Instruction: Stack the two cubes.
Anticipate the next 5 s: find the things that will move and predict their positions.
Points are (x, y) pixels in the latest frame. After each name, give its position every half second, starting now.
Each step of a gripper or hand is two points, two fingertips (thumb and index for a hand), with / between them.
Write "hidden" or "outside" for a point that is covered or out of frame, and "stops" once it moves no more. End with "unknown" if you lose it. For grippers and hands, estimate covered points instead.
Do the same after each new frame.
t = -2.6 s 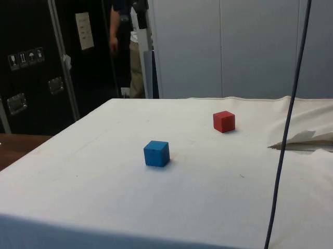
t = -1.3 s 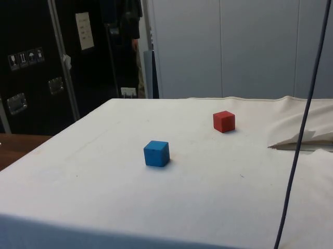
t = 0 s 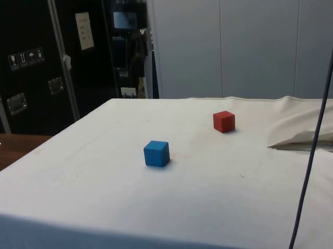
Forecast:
blue cube: (157, 154) (157, 154) (157, 154) (157, 154) (157, 154) (157, 154) (157, 154) (157, 154) (157, 154) (155, 144) (151, 130)
robot gripper: (125, 86)/(139, 76) (131, 103)/(145, 92) (137, 120)/(150, 108) (142, 133)/(155, 120) (144, 139)/(158, 126) (147, 146)/(161, 132) (148, 152)/(162, 138) (147, 158)/(162, 143) (150, 163)/(162, 151) (148, 154)/(159, 142) (145, 141)/(156, 130)

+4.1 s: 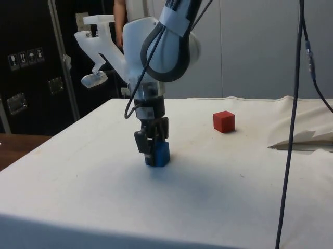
blue cube: (157, 154) (154, 141) (151, 128) (153, 119) (165, 118) (176, 116) (185, 111) (194, 105) (202, 99) (208, 100) (214, 102)
robot gripper: (150, 164)/(162, 153) (147, 151)/(159, 140) (144, 139)/(156, 127) (147, 130)/(158, 119) (158, 128)/(170, 118) (170, 127)/(181, 116) (179, 121)/(190, 111) (188, 115)/(198, 105) (196, 108)/(207, 100) (202, 110)/(212, 101) (208, 111)/(218, 102)
human hand: (123, 46)/(121, 50) outside outside outside outside (126, 51)/(124, 55) stops

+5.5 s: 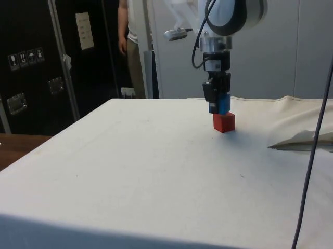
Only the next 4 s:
robot gripper: (213, 113)/(224, 104) (215, 112)/(226, 104) (216, 112)/(228, 104) (216, 112)/(229, 104) (216, 113)/(230, 105) (216, 114)/(231, 106) (214, 112)/(230, 105) (210, 107)/(227, 101) (207, 103)/(225, 98)
human hand: (126, 51)/(124, 56) (125, 51)/(124, 56) (125, 51)/(124, 56) (126, 52)/(125, 56) outside outside outside outside (116, 55)/(114, 60)

